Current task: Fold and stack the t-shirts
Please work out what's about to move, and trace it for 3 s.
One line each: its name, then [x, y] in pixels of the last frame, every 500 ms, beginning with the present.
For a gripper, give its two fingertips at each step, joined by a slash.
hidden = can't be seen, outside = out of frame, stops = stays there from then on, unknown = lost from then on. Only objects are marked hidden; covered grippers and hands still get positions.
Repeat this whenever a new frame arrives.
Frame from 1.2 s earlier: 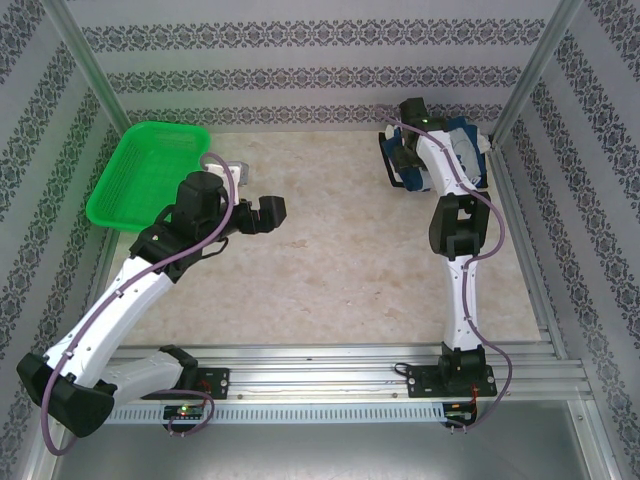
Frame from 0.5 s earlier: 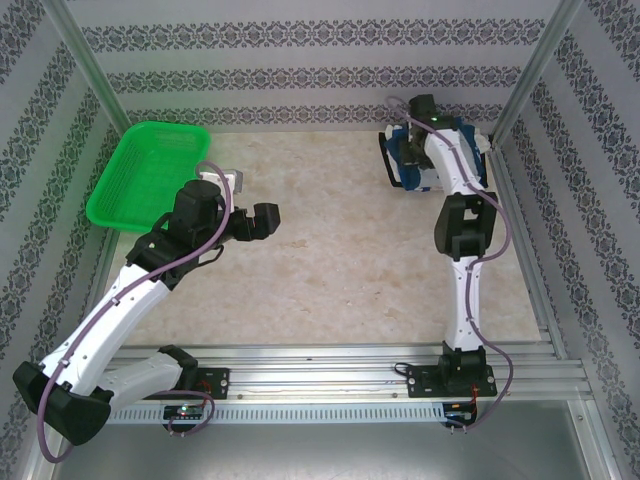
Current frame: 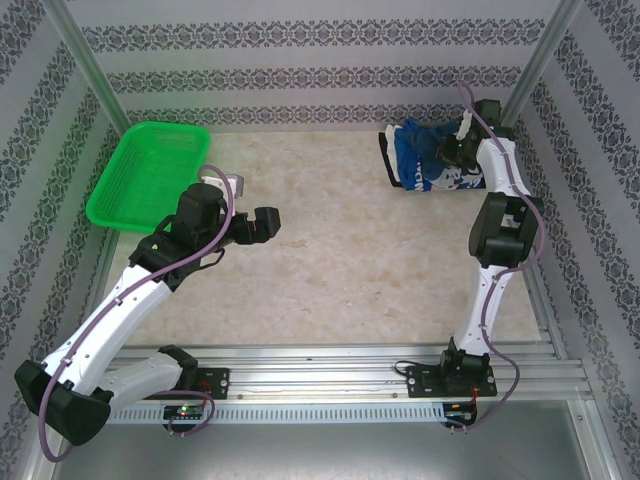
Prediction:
navy cartoon-print t-shirt: [453, 157] [440, 158] [434, 158] [429, 159] stops
left gripper: [277, 227]/[275, 211] [278, 230]/[276, 214] [278, 231]/[276, 214] [279, 231]/[276, 214] [242, 219]/[238, 204] [216, 259]/[212, 243] [216, 255]/[212, 239]
right gripper: [439, 157]/[444, 143] [407, 161]/[412, 147] [405, 155]/[411, 142] [404, 150]/[410, 137] [426, 210]/[431, 194] [413, 256]/[416, 240] [409, 242]/[412, 226]

